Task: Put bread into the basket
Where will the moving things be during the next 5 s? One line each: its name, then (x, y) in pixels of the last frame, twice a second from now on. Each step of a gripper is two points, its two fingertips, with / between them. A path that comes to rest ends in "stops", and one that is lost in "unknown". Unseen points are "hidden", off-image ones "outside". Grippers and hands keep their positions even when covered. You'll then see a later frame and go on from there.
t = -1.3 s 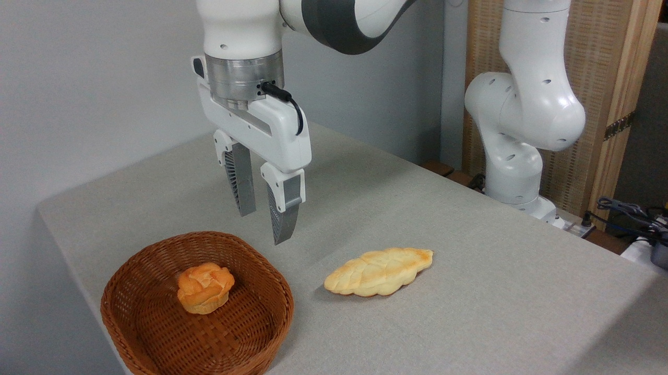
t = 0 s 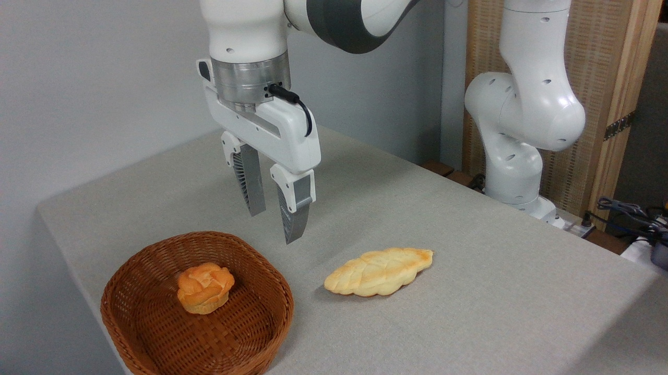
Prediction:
long pale yellow bread: (379, 272) (379, 272) (379, 272) (379, 272) (379, 272) (379, 272) (379, 272) (379, 272) (378, 272) (364, 262) (306, 229)
robot gripper: (293, 241)/(258, 213) (298, 242)/(265, 213) (317, 247)/(291, 216) (356, 268)/(340, 234) (383, 281)/(367, 246) (391, 288)/(374, 252) (395, 292)/(377, 256) (394, 291)/(377, 257) (392, 289)/(377, 258) (374, 271)/(366, 254) (320, 240)/(311, 223)

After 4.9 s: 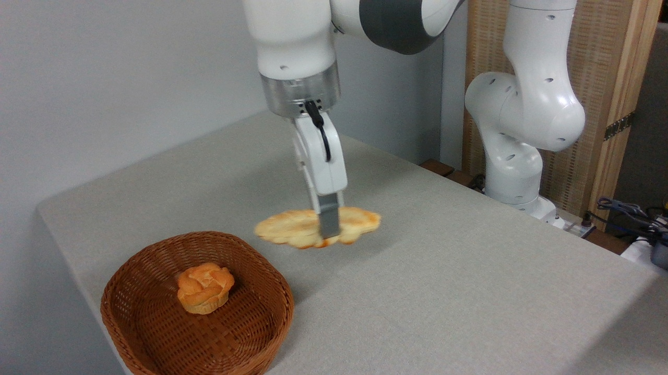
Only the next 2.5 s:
long pale yellow bread: (317, 226) (262, 242) (208, 258) (205, 322) (211, 344) (211, 345)
robot gripper: (330, 236)/(323, 221) (280, 254)/(266, 232) (230, 272)/(210, 243) (210, 279)/(186, 245) (236, 273)/(206, 236) (268, 260)/(232, 228)

